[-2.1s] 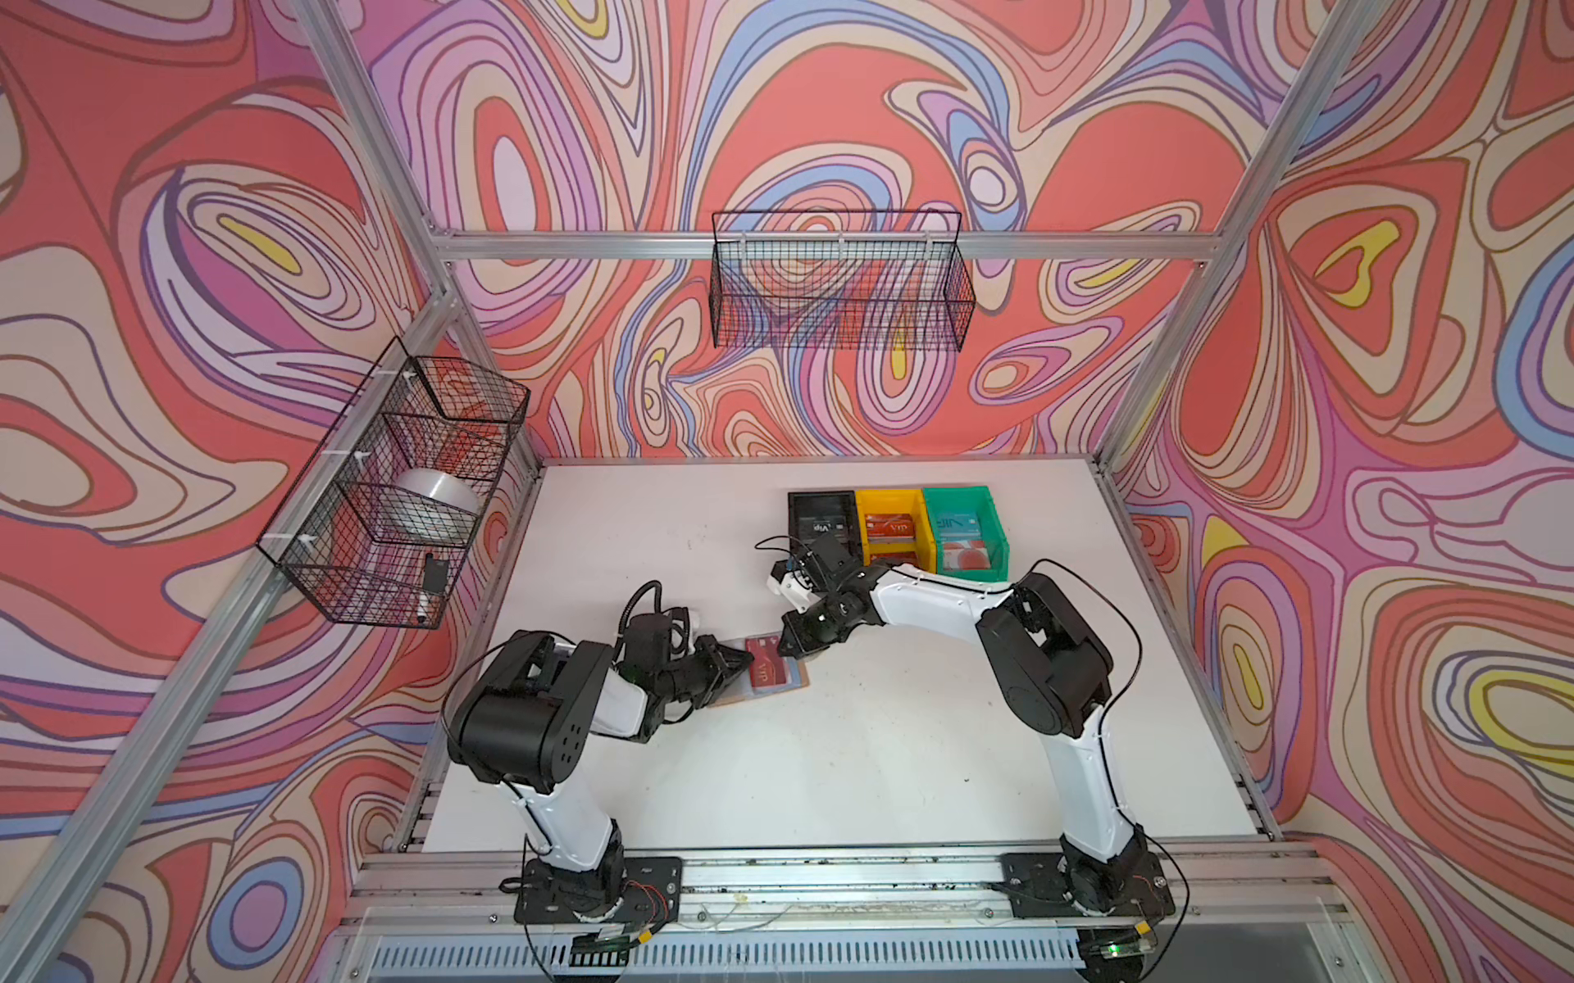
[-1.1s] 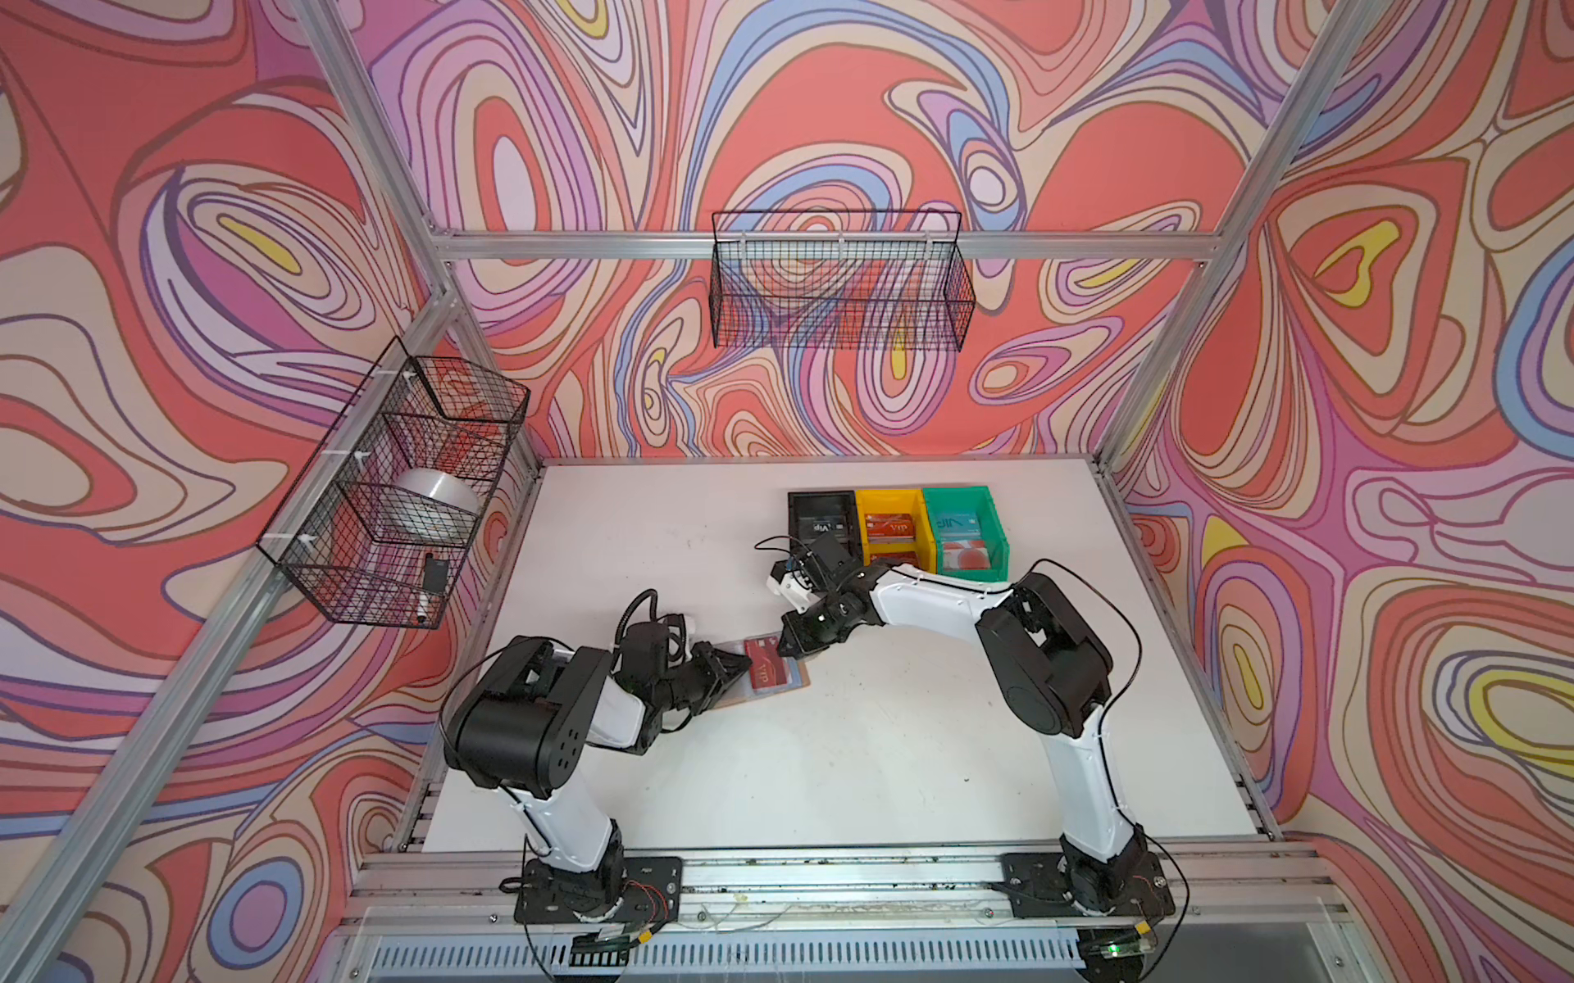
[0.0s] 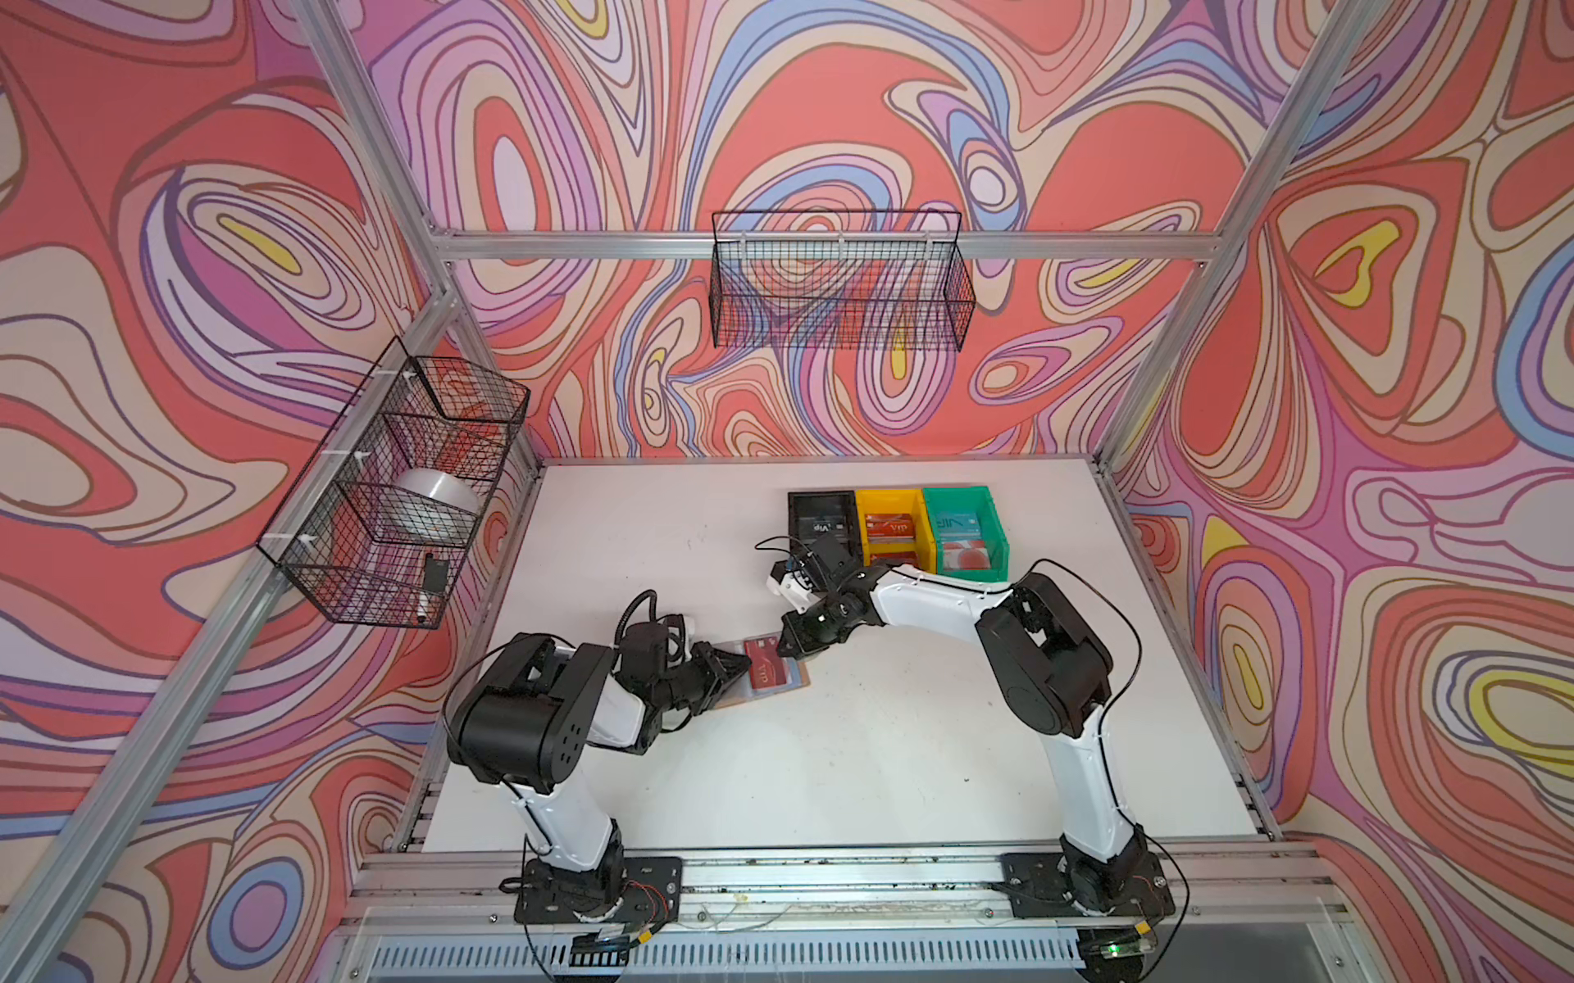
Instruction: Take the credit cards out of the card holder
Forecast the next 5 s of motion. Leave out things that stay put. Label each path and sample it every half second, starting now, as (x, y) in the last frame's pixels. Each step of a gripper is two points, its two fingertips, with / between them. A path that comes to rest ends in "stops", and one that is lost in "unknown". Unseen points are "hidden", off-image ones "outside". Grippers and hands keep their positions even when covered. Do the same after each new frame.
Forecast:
red credit card: (765, 661) (765, 661) (760, 662) (742, 661) (733, 649) (733, 649) (736, 646) (740, 641) (735, 644) (765, 619) (834, 605)
robot's left gripper: (749, 666)/(751, 662) (751, 663)/(751, 663) (742, 665)/(742, 665) (728, 664)/(728, 664) (715, 648)/(715, 648) (718, 653)/(718, 653) (720, 645)/(720, 645) (726, 644)/(726, 644) (722, 651)/(724, 648) (722, 661)/(724, 658) (722, 664)/(725, 661)
robot's right gripper: (779, 653)/(780, 653) (779, 653)/(781, 653) (778, 654)/(780, 653) (773, 655)/(779, 654) (760, 641)/(770, 638) (749, 653)/(759, 652) (748, 660)/(759, 660) (742, 656)/(751, 657) (746, 654)/(746, 654) (775, 631)/(775, 631) (849, 612)/(849, 611)

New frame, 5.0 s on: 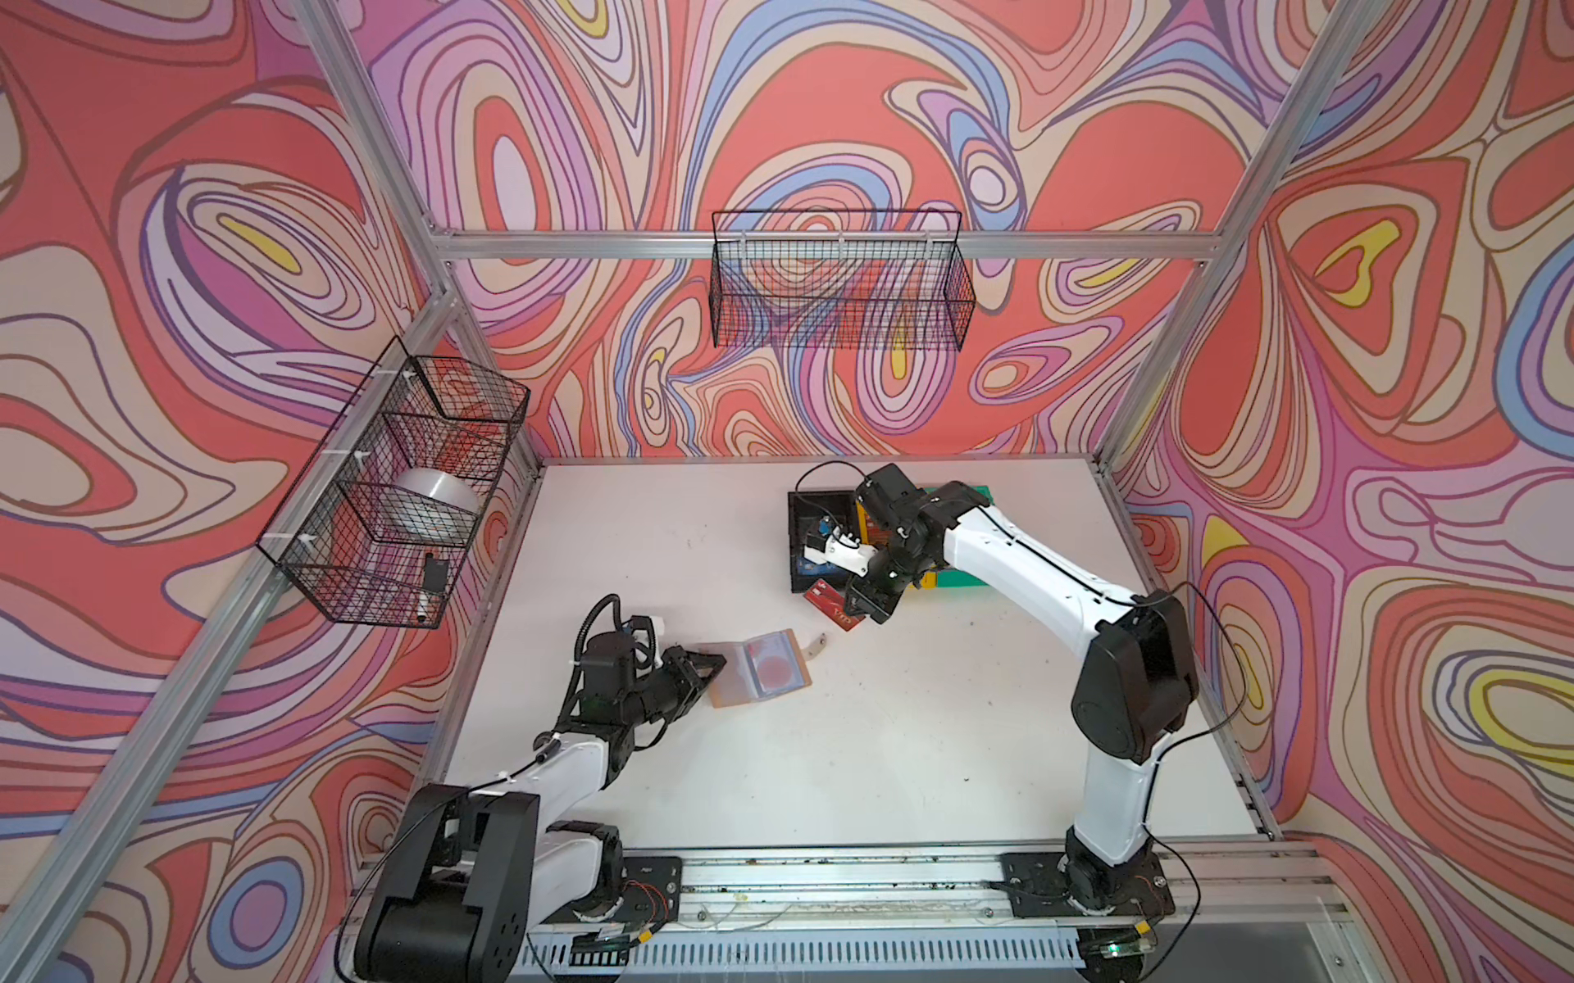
red credit card: (834, 605) (890, 561) stops
robot's right gripper: (849, 612)/(849, 611) (916, 554)/(916, 553) (916, 549)/(916, 549) (913, 550)/(913, 549) (915, 567)/(915, 567) (912, 563)/(913, 554) (907, 536)/(910, 521) (857, 556)/(865, 547) (782, 665)/(784, 664) (780, 649)/(782, 648) (785, 647)/(787, 646)

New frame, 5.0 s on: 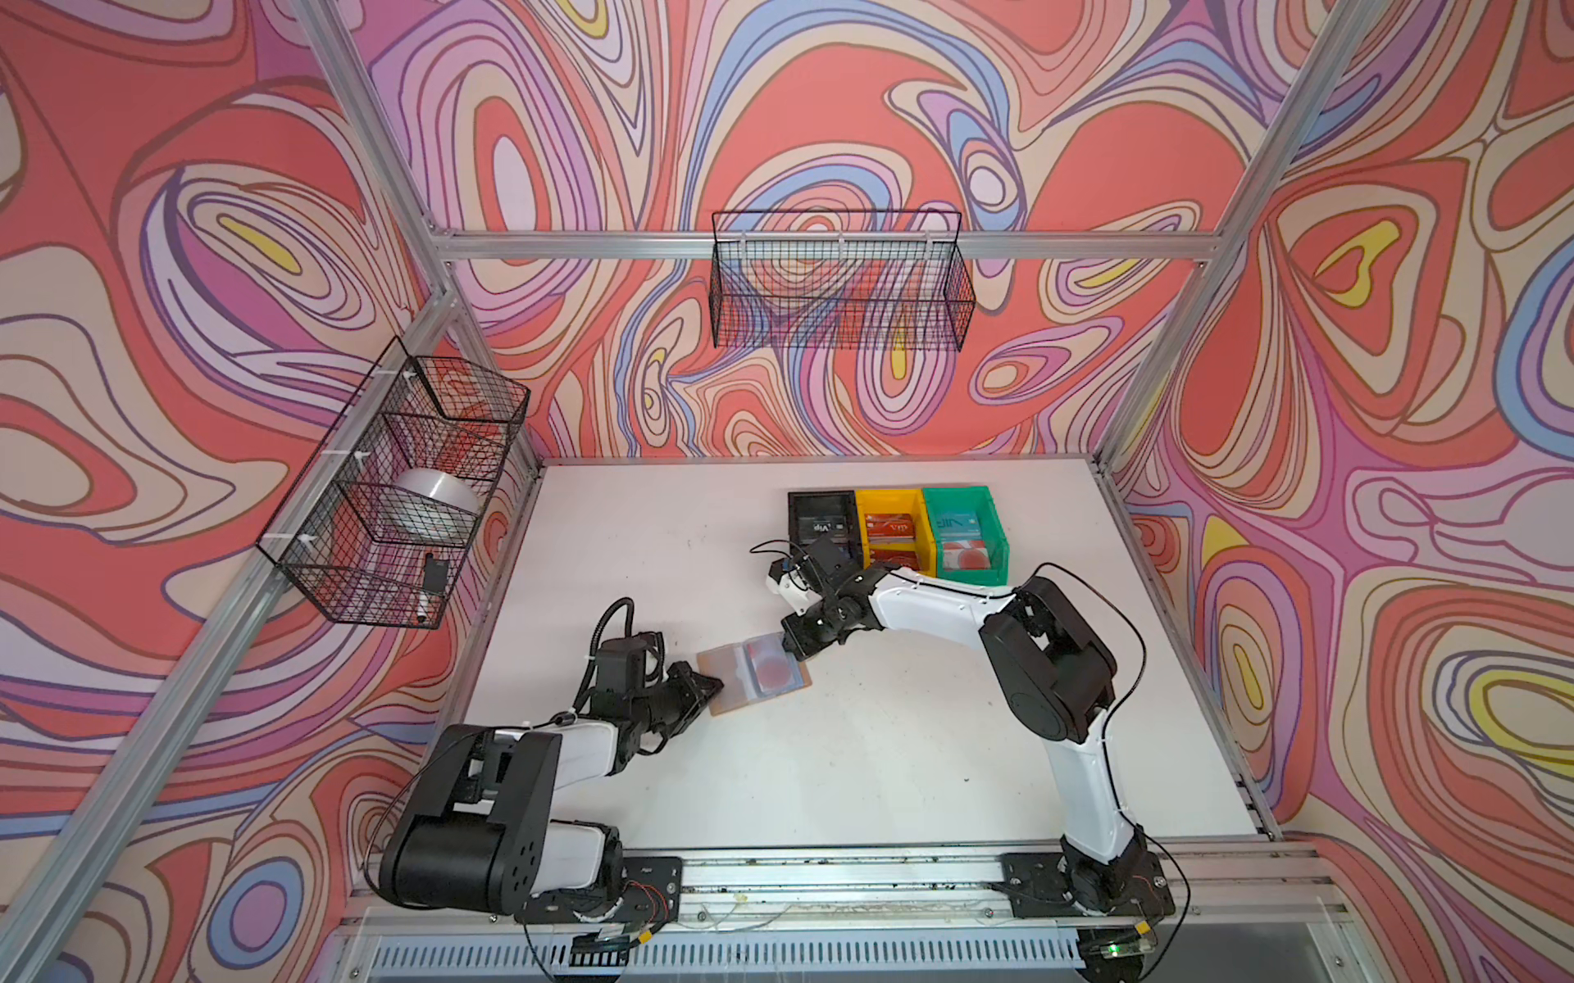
robot's right gripper: (785, 647)/(787, 646) (782, 650)/(784, 649) (778, 653)/(780, 653) (770, 658)/(772, 657) (760, 665)/(762, 664) (743, 672)/(745, 671) (743, 673)/(745, 673) (744, 674)/(745, 673) (749, 673)/(750, 672) (768, 656)/(771, 656) (769, 657)/(771, 656)

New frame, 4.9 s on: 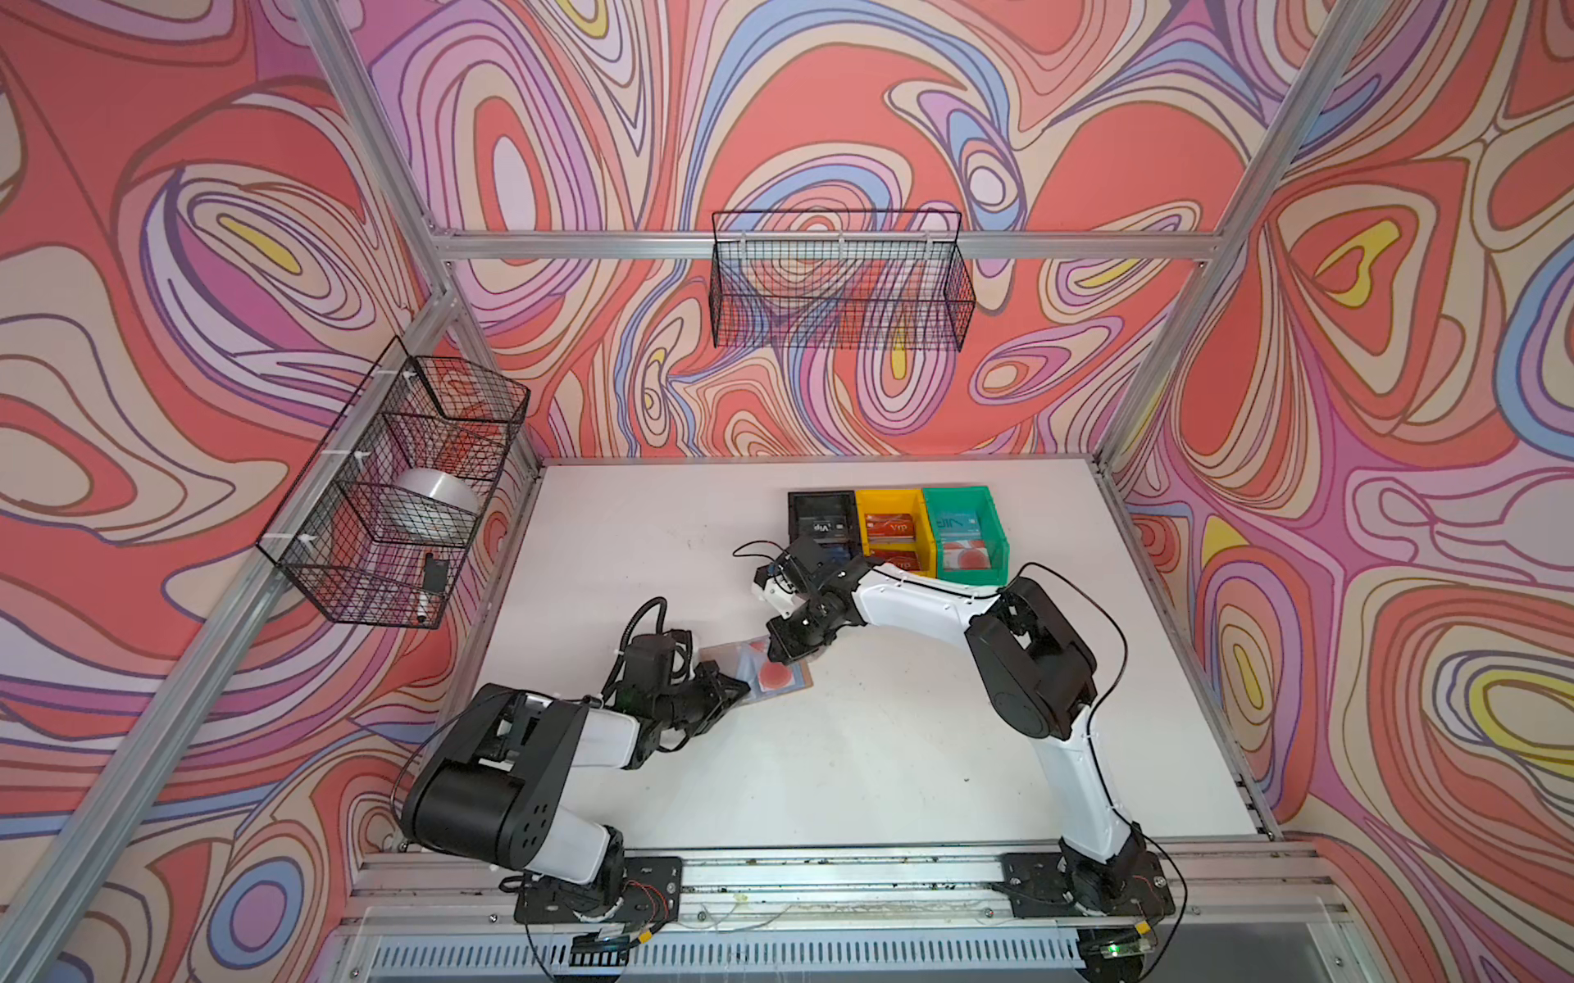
robot's right gripper: (770, 658)/(772, 657) (750, 662)/(752, 662) (721, 666)/(722, 665) (755, 656)/(757, 655) (782, 650)/(785, 649) (781, 656)/(783, 655) stops

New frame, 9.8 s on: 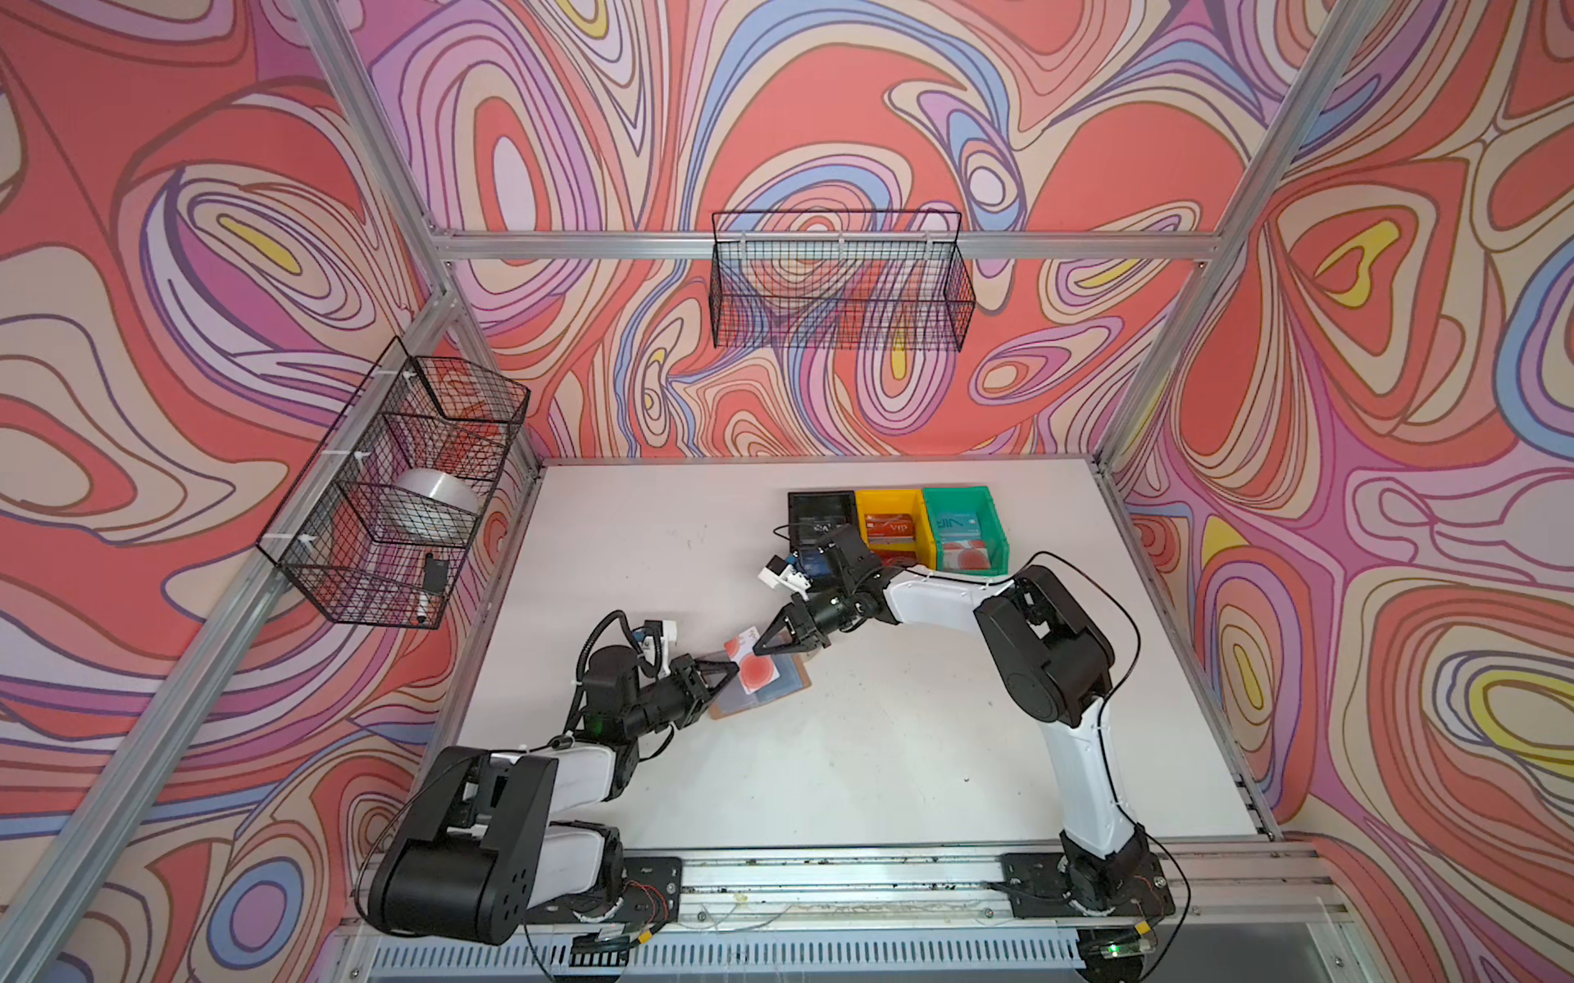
white card with red circles: (750, 659) (774, 650) (836, 600) (911, 567) (948, 559) (967, 554) stops
robot's right gripper: (756, 651)/(756, 651) (774, 650)/(775, 650) (859, 583)/(859, 583) (920, 566)/(920, 567) (975, 562)/(975, 563) (1001, 561)/(1001, 561) (988, 553)/(988, 554) (983, 556)/(983, 557) stops

